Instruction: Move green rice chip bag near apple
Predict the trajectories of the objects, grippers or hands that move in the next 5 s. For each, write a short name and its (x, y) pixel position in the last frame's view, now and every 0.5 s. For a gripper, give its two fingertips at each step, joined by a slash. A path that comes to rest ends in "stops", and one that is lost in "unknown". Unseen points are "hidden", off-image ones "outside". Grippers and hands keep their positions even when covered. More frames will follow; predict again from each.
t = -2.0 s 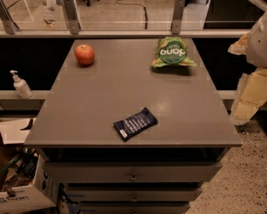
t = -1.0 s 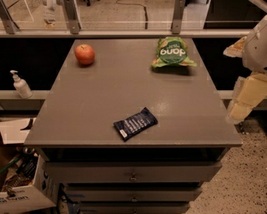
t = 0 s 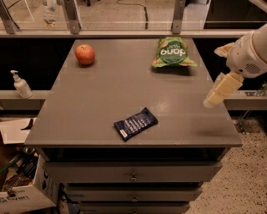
green rice chip bag: (172, 53) (172, 53) (172, 53) (172, 53) (172, 53) (172, 53) (172, 53) (172, 53) (170, 52) (166, 52) (163, 51)
robot gripper with yellow fingers: (207, 104)/(215, 51) (203, 97)/(212, 46) (198, 95)/(210, 47) (192, 96)/(208, 51) (183, 92)/(204, 52) (178, 83)/(202, 48) (174, 75)/(201, 46) (170, 71)/(194, 50) (169, 67)/(186, 52) (168, 63)/(178, 53) (168, 59)/(170, 53)

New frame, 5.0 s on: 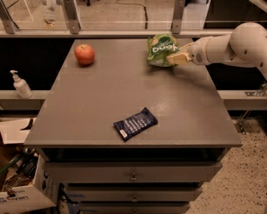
green rice chip bag: (163, 51) (152, 50) (141, 49) (130, 49) (121, 50) (117, 51) (113, 53) stops
robot gripper with yellow fingers: (168, 59)/(170, 53) (157, 57)/(159, 52) (147, 55)/(148, 50) (137, 54)/(137, 49) (127, 55)/(128, 50) (123, 56)/(124, 51) (120, 58)/(121, 53) (118, 61)/(119, 55) (117, 62)/(118, 56) (117, 65)/(120, 53) (116, 74)/(126, 46)

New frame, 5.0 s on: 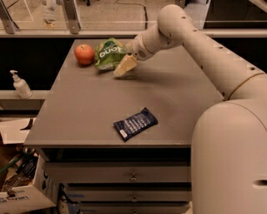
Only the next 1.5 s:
robot gripper with yellow fingers: (116, 74)/(126, 46) (121, 76)/(135, 42) (134, 75)/(145, 42) (143, 76)/(152, 42)

